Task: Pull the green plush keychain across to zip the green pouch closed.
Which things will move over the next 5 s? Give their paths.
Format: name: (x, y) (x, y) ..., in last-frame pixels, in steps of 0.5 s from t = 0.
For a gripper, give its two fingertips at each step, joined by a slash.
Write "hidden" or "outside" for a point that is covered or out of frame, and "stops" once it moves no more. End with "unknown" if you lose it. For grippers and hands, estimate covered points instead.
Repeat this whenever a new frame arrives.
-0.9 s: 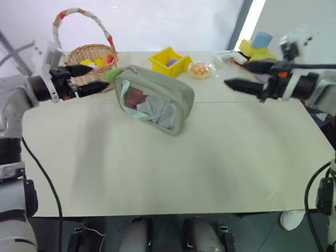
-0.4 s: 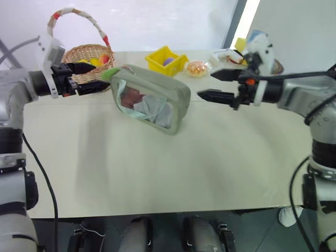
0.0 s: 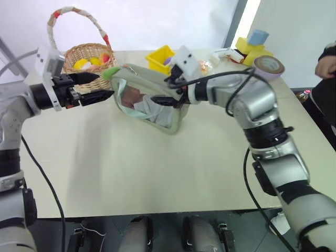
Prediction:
green zippered pouch: (151, 99) (150, 99) (156, 113) (153, 116) (152, 118) (152, 118) (150, 116) (149, 116) (148, 115) (150, 116) (153, 116)
green plush keychain: (110, 74) (109, 75) (109, 101) (105, 106) (104, 109) (107, 104) (119, 87) (131, 95) (133, 97) (137, 98) (139, 100)
left gripper: (100, 76)/(114, 92) (97, 76)/(114, 92) (94, 74)/(110, 90) (86, 81)/(102, 95) (89, 93)/(104, 108) (104, 103)/(113, 114) (116, 84)/(120, 90) (110, 77)/(119, 96) (107, 95)/(115, 109) (110, 107)/(114, 112) (112, 111)/(116, 114)
right gripper: (164, 80)/(150, 98) (165, 93)/(157, 101) (179, 104)/(173, 113) (186, 92)/(183, 110) (182, 102)/(180, 113) (176, 111)/(174, 117) (173, 112)/(171, 116) (171, 110)/(170, 115) (170, 109)/(169, 114) (173, 100)/(169, 116) (146, 96)/(145, 117)

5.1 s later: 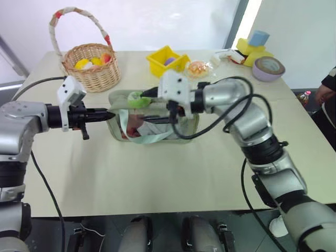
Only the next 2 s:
green plush keychain: (139, 100) (138, 94) (205, 68) (206, 109) (207, 115)
right gripper: (140, 95)/(139, 118) (141, 92)/(140, 98) (208, 67)/(207, 72) (206, 110)/(203, 115) (208, 117)/(205, 122)

